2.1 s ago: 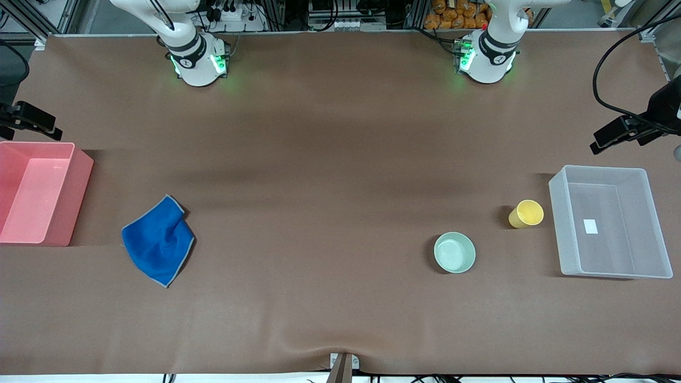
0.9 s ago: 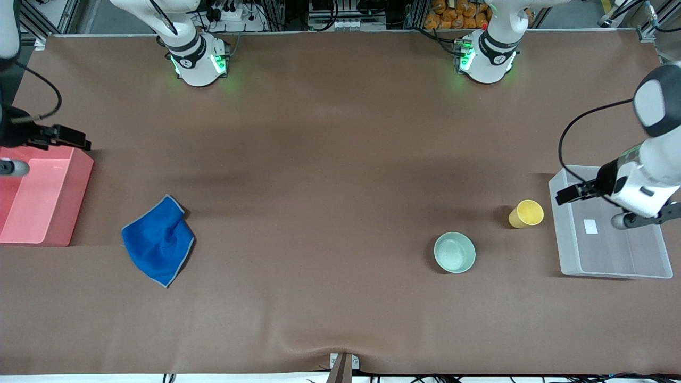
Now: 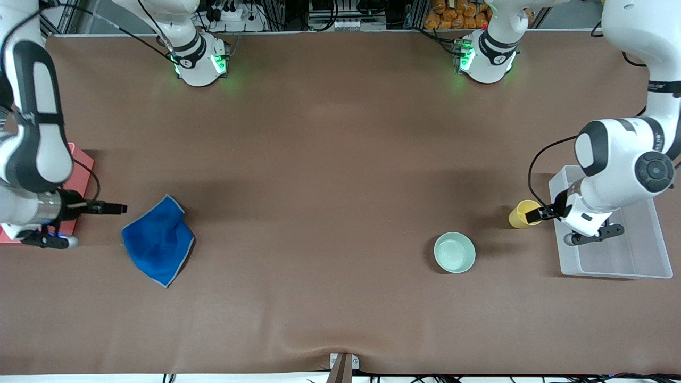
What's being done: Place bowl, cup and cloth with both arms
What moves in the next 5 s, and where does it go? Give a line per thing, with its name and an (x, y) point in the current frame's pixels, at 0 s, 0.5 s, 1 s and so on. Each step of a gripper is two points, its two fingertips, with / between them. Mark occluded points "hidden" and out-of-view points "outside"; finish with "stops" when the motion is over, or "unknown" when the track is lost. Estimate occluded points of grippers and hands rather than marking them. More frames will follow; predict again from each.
blue cloth: (159, 240) (159, 240) (159, 240) (158, 242) (158, 243) (158, 243) (162, 242) (162, 237) (147, 217) (135, 203) (110, 187)
yellow cup: (526, 214) (526, 214) (526, 214) (557, 215) (589, 216) (617, 219) (604, 236) (597, 244) stops
robot's left gripper: (529, 220)/(557, 213) (529, 210)/(552, 206) (529, 213)/(543, 210) (545, 217)/(546, 217) (618, 207)/(619, 207) (628, 218)/(629, 218) (615, 236)/(616, 236) (608, 242)/(609, 242) (604, 247)/(614, 246) (607, 239)/(628, 236) (571, 238)/(593, 231)
robot's right gripper: (98, 205)/(126, 208) (113, 219)/(140, 221) (121, 241)/(149, 237) (116, 250)/(144, 241) (123, 249)/(142, 244) (135, 247)/(136, 247) (141, 246)/(142, 245) (141, 236)/(142, 236) (125, 209)/(125, 209) (116, 192)/(117, 192) (102, 179)/(103, 179)

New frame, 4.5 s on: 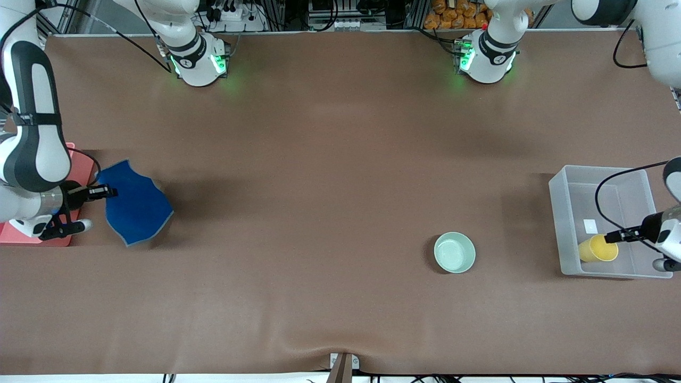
blue cloth: (135, 203) (110, 187) (85, 170) (55, 151) (22, 129) (9, 138) (17, 163) (31, 184) (40, 197) stops
pale green bowl: (454, 252) (454, 252) (454, 252) (454, 252) (454, 252) (458, 261) (500, 248) (563, 220) (603, 202) (612, 200) (599, 200)
robot's left gripper: (607, 239)/(628, 236) (571, 238)/(593, 231) (509, 244)/(527, 237) (479, 250)/(497, 242) (468, 254)/(483, 246) (471, 253)/(473, 253) (507, 252)/(507, 251) (581, 220)/(582, 220) (637, 194)/(637, 194) (634, 202)/(635, 202) (620, 202)/(621, 203)
robot's right gripper: (116, 192)/(117, 192) (102, 179)/(103, 179) (66, 154)/(67, 154) (31, 134)/(32, 134) outside outside outside (11, 183)/(12, 183) (42, 187)/(44, 186) (46, 185)/(57, 182) (28, 188)/(52, 180)

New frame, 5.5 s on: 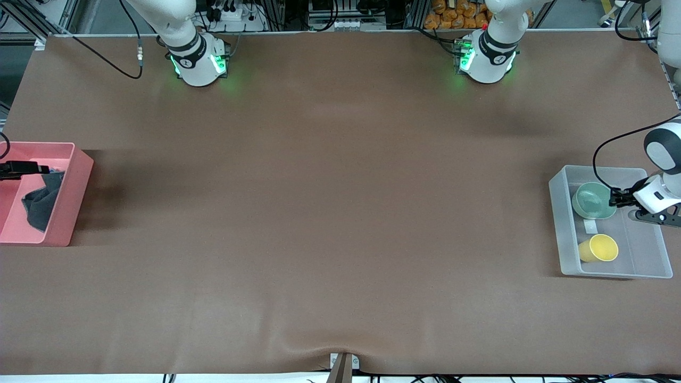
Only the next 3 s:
robot's left gripper: (612, 203)/(618, 204) (619, 203)/(649, 208) (623, 203)/(659, 204) (601, 197)/(639, 193) (609, 168)/(650, 162) (617, 157)/(660, 152) (613, 158)/(659, 156)
robot's right gripper: (22, 176)/(48, 170) (50, 167)/(81, 166) (90, 170)/(122, 172) (86, 168)/(119, 169) (42, 131)/(82, 132) (35, 132)/(77, 134) (45, 133)/(87, 135)

